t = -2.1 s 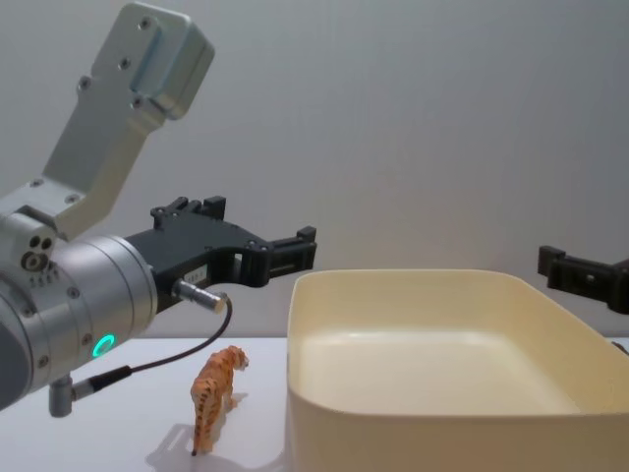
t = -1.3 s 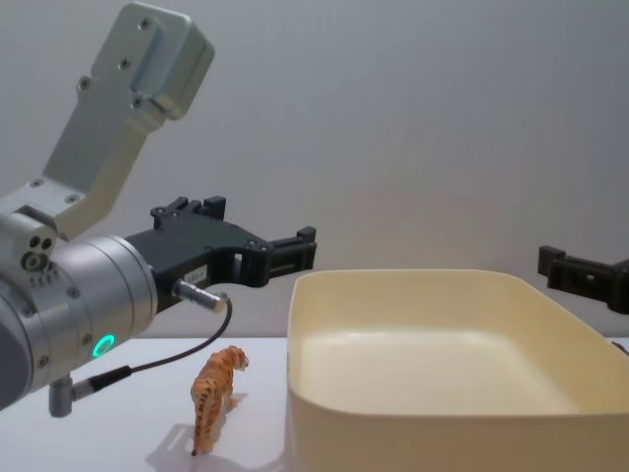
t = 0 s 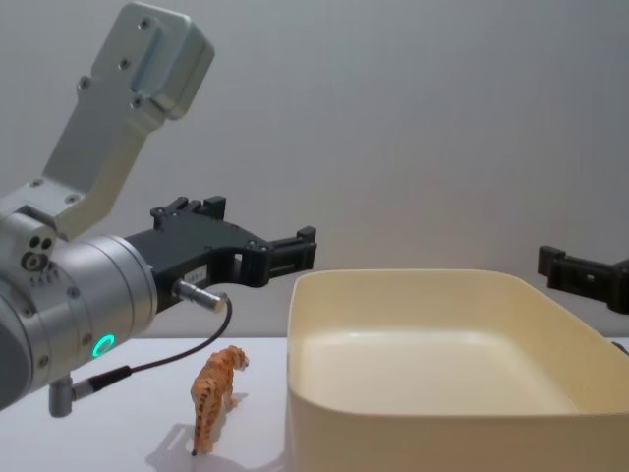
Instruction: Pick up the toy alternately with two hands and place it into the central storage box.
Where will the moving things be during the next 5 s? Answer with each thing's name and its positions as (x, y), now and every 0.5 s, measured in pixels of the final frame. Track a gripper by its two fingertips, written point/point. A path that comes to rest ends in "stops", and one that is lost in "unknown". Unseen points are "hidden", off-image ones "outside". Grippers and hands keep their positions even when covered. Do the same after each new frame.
orange toy tiger: (216, 391) (216, 391) (216, 391) (216, 391) (216, 391) (215, 391) (205, 387) (226, 329) (255, 257) (289, 221) (344, 329)
left gripper: (217, 212)/(309, 248) (215, 220)/(305, 255) (195, 245)/(283, 280) (182, 296)/(265, 331) (170, 339)/(251, 370) (172, 365)/(238, 387) (188, 375)/(221, 387) (214, 320)/(241, 331) (244, 250)/(270, 260) (281, 195)/(309, 207) (347, 200)/(387, 225)

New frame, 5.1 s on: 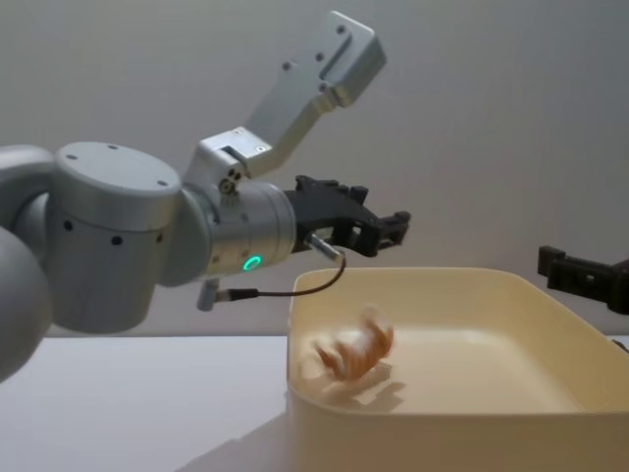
orange toy tiger: (355, 351) (355, 369) stops
yellow toy sheep: hidden hidden hidden hidden hidden hidden hidden hidden hidden (604, 200) (560, 245)
left gripper: (360, 202)/(403, 228) (367, 199)/(435, 244) (372, 199)/(442, 246) stops
right gripper: (544, 265)/(627, 268) (544, 265)/(627, 268) (596, 271)/(627, 275) outside outside outside outside outside outside (584, 208)/(611, 202) (570, 211)/(610, 202)

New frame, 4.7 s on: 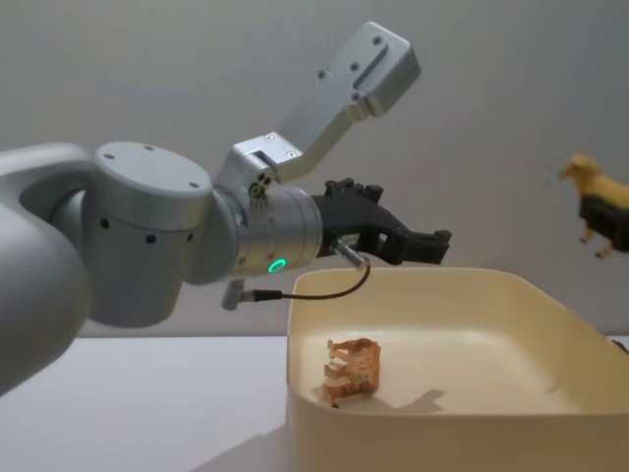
yellow toy sheep: (604, 200) (530, 275) (455, 351) (411, 396) stops
black toy panther: (622, 351) (622, 351) (622, 351) (622, 351) (622, 351) (622, 351) (622, 351) (622, 351) (622, 351) (621, 350) (625, 305)
right gripper: (584, 208)/(611, 202) (561, 212)/(609, 203) (538, 215)/(608, 205) (524, 217)/(606, 206) outside outside (622, 343)/(627, 344) outside outside outside outside

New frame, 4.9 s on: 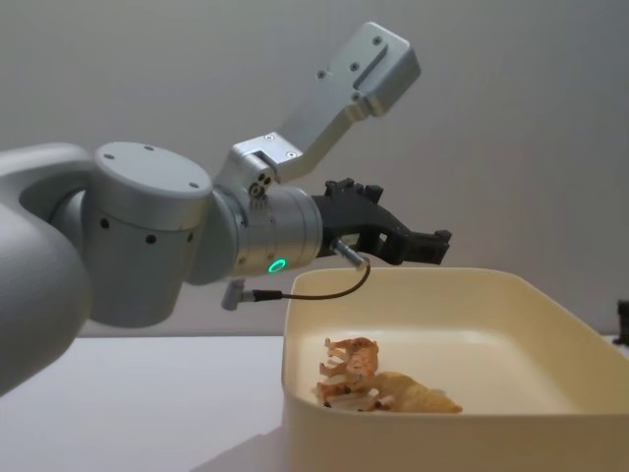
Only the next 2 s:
black toy panther: (625, 324) (622, 227) (548, 216) (490, 277) (431, 337)
right gripper: outside outside (540, 222)/(561, 211) (510, 219)/(555, 209) (481, 215)/(548, 206)

